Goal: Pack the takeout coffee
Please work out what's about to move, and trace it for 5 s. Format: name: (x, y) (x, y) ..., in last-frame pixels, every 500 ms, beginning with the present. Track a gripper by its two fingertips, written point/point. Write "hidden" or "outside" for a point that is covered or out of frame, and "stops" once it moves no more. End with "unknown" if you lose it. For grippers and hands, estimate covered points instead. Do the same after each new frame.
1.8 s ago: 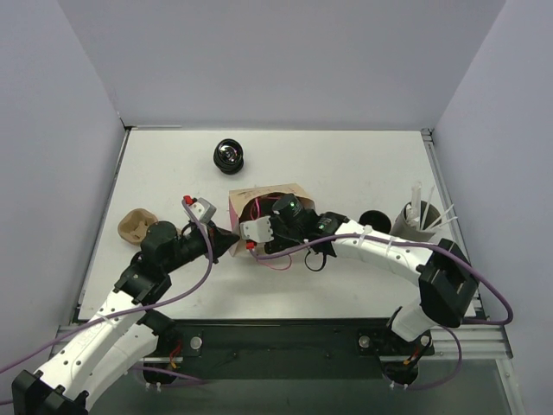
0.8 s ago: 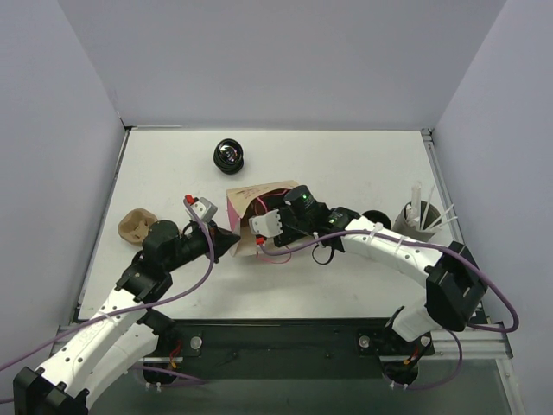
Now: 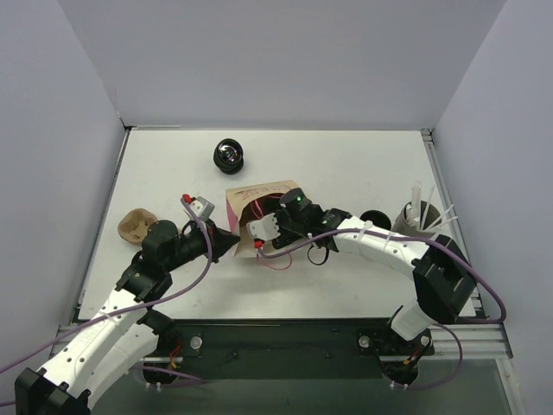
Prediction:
robot's left gripper: (240, 236)/(240, 236) (240, 236)/(240, 236) (240, 235)/(240, 235) (239, 234)/(239, 234) (236, 229)/(236, 229) (235, 226)/(235, 226) (234, 225)/(234, 225) (233, 222)/(233, 222) (231, 220)/(231, 220) (230, 218)/(230, 218) (231, 214)/(232, 214)

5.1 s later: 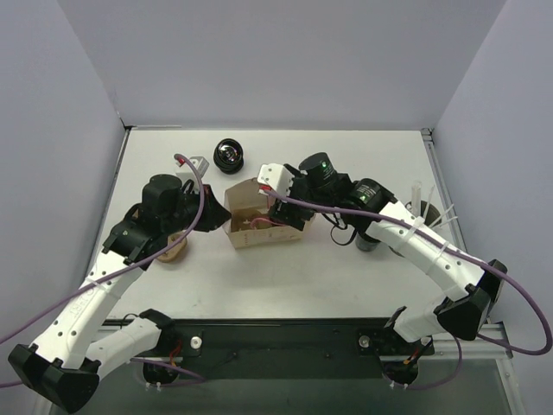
paper bag with pink handles: (268, 213) (264, 205) stops
white wrapped straw: (426, 211) (426, 211) hidden hidden (425, 214) (424, 215) (423, 215) hidden hidden (310, 142) (262, 148)
robot's left gripper: (229, 214)/(231, 214) (219, 198)/(234, 198) (194, 183)/(224, 184) (182, 204)/(212, 206) (183, 210)/(213, 211) (182, 212)/(213, 214) (182, 212)/(212, 214) (183, 211)/(213, 212) (184, 210)/(214, 212) (182, 200)/(213, 203) (177, 198)/(209, 200)
robot's right gripper: (281, 215)/(287, 193) (286, 199)/(298, 180) (322, 174)/(342, 168) (411, 184)/(428, 188) (434, 192)/(443, 196) (427, 194)/(433, 197) (432, 194)/(432, 194) (456, 169)/(456, 169) (449, 120)/(449, 120) (304, 117)/(304, 117) (260, 124)/(260, 123)

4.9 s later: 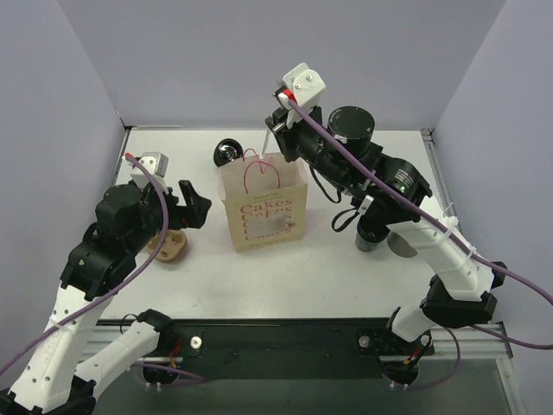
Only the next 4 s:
white wrapped straw: (266, 142) (249, 166) (248, 164) (241, 144) hidden hidden hidden hidden hidden
robot's left gripper: (178, 198)/(210, 200) (175, 198)/(207, 200) (173, 199)/(205, 201) (174, 201)/(206, 202) (173, 202)/(205, 203) (174, 203)/(206, 204) (190, 186)/(220, 192) (200, 191)/(226, 201) (203, 193)/(228, 202)
robot's right gripper: (267, 118)/(267, 118) (239, 138)/(239, 138) (241, 138)/(241, 138) (242, 114)/(242, 114) (241, 157)/(243, 154) (235, 154)/(246, 142) (302, 171)/(339, 160) (320, 201)/(356, 205) (326, 204)/(360, 210)

